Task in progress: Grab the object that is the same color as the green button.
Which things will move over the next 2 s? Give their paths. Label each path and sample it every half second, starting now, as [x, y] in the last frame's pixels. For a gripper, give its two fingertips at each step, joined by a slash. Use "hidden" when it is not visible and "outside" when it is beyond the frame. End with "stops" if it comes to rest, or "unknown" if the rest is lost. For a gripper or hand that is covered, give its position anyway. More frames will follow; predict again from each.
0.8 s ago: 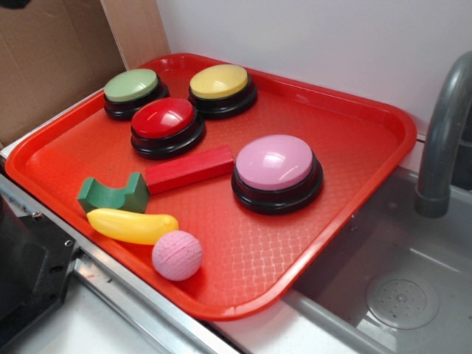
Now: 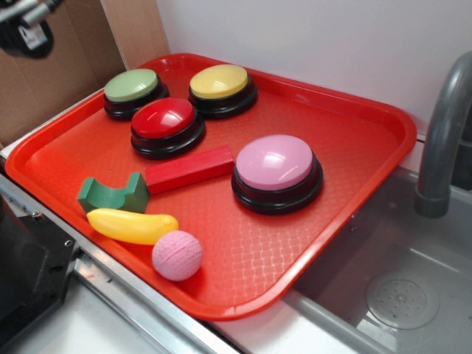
robot's right gripper: [4, 42]/[43, 48] [26, 118]/[66, 120] [52, 160]/[93, 162] [73, 185]/[115, 190] [81, 189]/[110, 192]

